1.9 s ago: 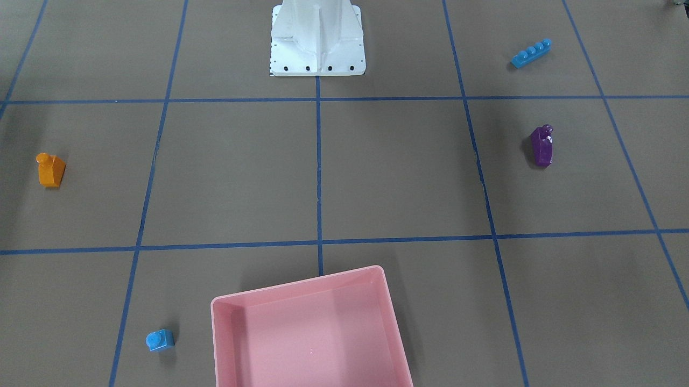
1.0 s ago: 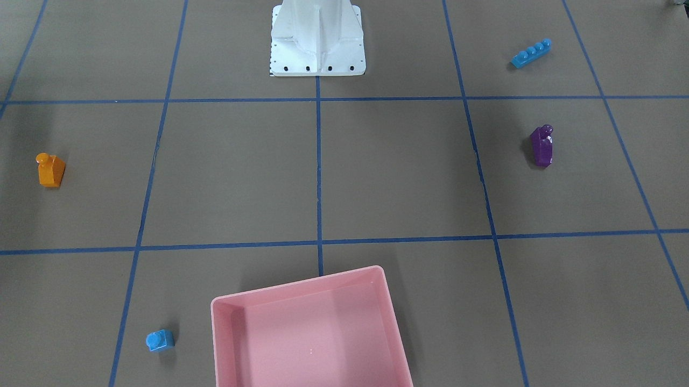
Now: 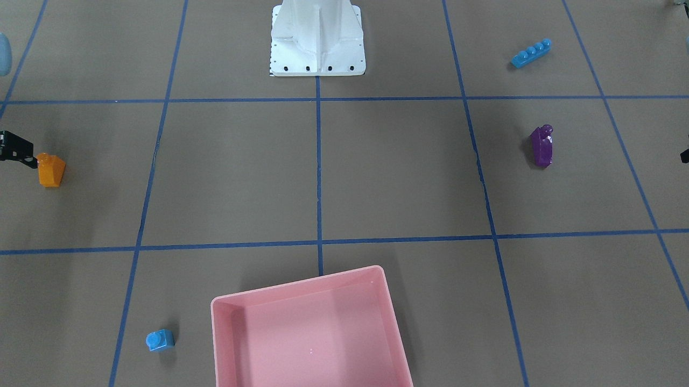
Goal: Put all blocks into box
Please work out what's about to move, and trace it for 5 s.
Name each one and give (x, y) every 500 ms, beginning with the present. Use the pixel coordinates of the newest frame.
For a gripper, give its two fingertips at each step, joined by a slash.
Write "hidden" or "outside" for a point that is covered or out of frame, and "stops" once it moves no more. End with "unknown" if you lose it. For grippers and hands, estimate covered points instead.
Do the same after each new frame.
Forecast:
orange block: (50, 170) (50, 170) (49, 170) (41, 174) (33, 177) (43, 196) (64, 226) (91, 257) (155, 298) (220, 338) (279, 347)
purple block: (543, 146) (543, 146) (543, 146) (543, 146) (543, 146) (543, 146) (543, 146) (542, 145) (541, 136) (539, 127) (519, 137)
robot's left gripper: outside/(688, 160) outside/(686, 161) outside/(686, 161) outside/(685, 162) (658, 173)/(616, 168) (592, 153)/(556, 151) (566, 156)/(532, 154) (562, 157)/(533, 154) (550, 149)/(534, 148) (542, 129)/(530, 128) (523, 140)/(508, 139)
robot's right gripper: (37, 170)/outside (63, 173)/(21, 181) (67, 172)/(28, 179) (63, 174)/(48, 177) (46, 178)/(30, 181) (30, 189)/(11, 193) (66, 226)/(44, 230) (117, 271)/(94, 275) (166, 304)/(143, 309) (235, 339)/(213, 344) (279, 351)/(245, 359)

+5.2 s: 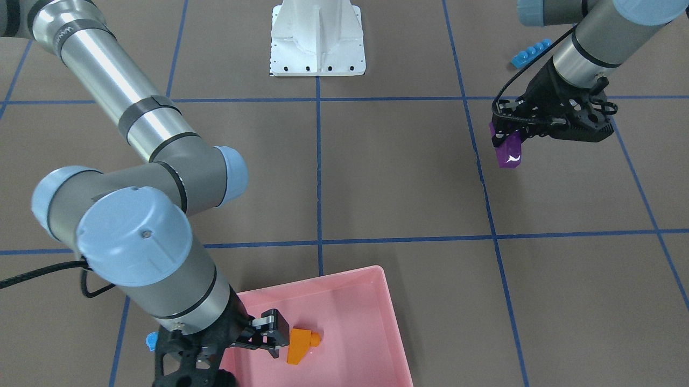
purple block: (507, 145) (456, 184) (414, 244) (378, 315) (361, 335) (352, 333) (342, 332) (334, 336) stops
small blue block: (159, 341) (159, 341) (159, 341) (159, 341) (159, 341) (159, 341) (156, 344) (148, 356) (180, 357) (212, 359) (240, 360)
robot's left gripper: (508, 150)/(492, 149) (432, 212)/(413, 213) (397, 298)/(377, 302) (382, 332)/(361, 335) (361, 331)/(341, 334) (357, 331)/(337, 334) (352, 330)/(333, 333) (351, 333)/(323, 338) (376, 323)/(323, 333) (452, 249)/(400, 251) (547, 144)/(499, 141)
robot's right gripper: (268, 355)/(213, 365) (155, 343)/(91, 360) (122, 327)/(66, 344) (166, 312)/(116, 331) (176, 326)/(129, 346) (183, 325)/(140, 341) (173, 333)/(146, 343) (152, 354)/(133, 360) (175, 366)/(154, 372) (229, 355)/(207, 360) (260, 352)/(240, 357)

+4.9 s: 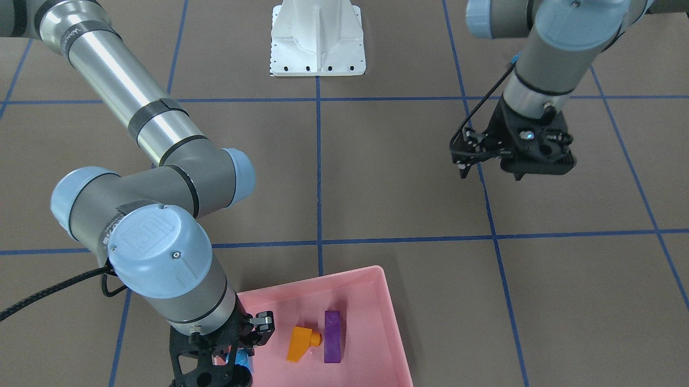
small blue block: (240, 360) hidden hidden hidden (278, 350) stops
long blue block: (531, 53) (531, 53) (531, 53) (531, 53) (531, 53) (531, 53) (530, 53) (529, 53) (527, 53) (514, 46) (502, 38)
robot's left gripper: (540, 152)/(490, 150) (587, 104)/(540, 99) (610, 79)/(568, 72) (579, 67)/(542, 59) (556, 68)/(522, 61) (557, 64)/(525, 56) (544, 59)/(513, 51) (546, 62)/(516, 54) (537, 60)/(514, 53) (521, 56)/(511, 54) (501, 44)/(492, 42)
robot's right gripper: (258, 353)/(238, 357) (267, 353)/(247, 357) (281, 350)/(232, 357) (250, 311)/(195, 317) (184, 228)/(129, 231) (127, 176)/(71, 178) (88, 165)/(31, 170) (62, 161)/(4, 168) (42, 161)/outside (25, 160)/outside outside

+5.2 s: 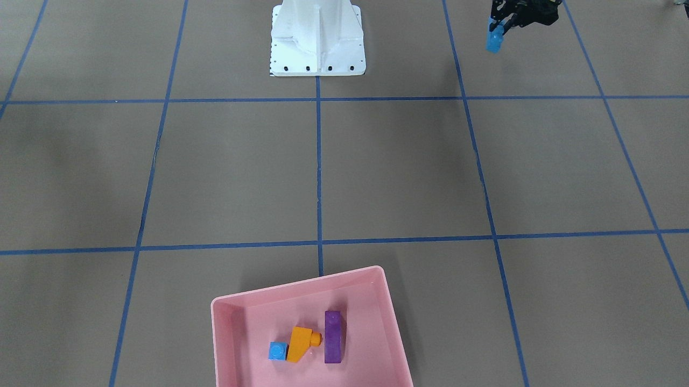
long blue block: (496, 34) (471, 63) (446, 91) (394, 171) (345, 268) (344, 347) (337, 354) (329, 361) (326, 363) stops
robot's left gripper: (498, 39)/(489, 36) (485, 52)/(475, 48) (453, 92)/(441, 90) (410, 155)/(396, 154) (350, 254)/(331, 257) (350, 342)/(330, 346) (332, 349)/(314, 353) (333, 353)/(316, 357) (345, 345)/(293, 355) (351, 325)/(295, 336) (403, 279)/(353, 286)

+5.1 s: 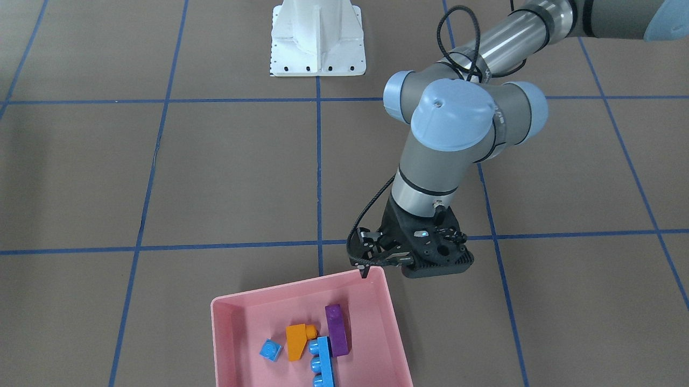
orange block: (299, 340) (299, 340) (299, 340) (301, 335) (304, 325) (307, 316) stops
small blue block: (270, 349) (270, 349) (270, 349) (265, 350) (256, 351) (247, 351) stops
green block: hidden hidden (178, 316) (198, 329) (236, 354) (275, 379) hidden hidden hidden hidden hidden
robot's left gripper: (415, 274)/(365, 279) (507, 250)/(458, 254) (596, 205)/(548, 205) (682, 158)/(631, 153) outside/(683, 139) outside outside outside outside outside outside
robot's right gripper: outside outside (127, 293)/(104, 298) (234, 334)/(212, 337) (268, 361)/(247, 364) (258, 360)/(201, 373) (88, 310)/(10, 333) outside outside outside outside

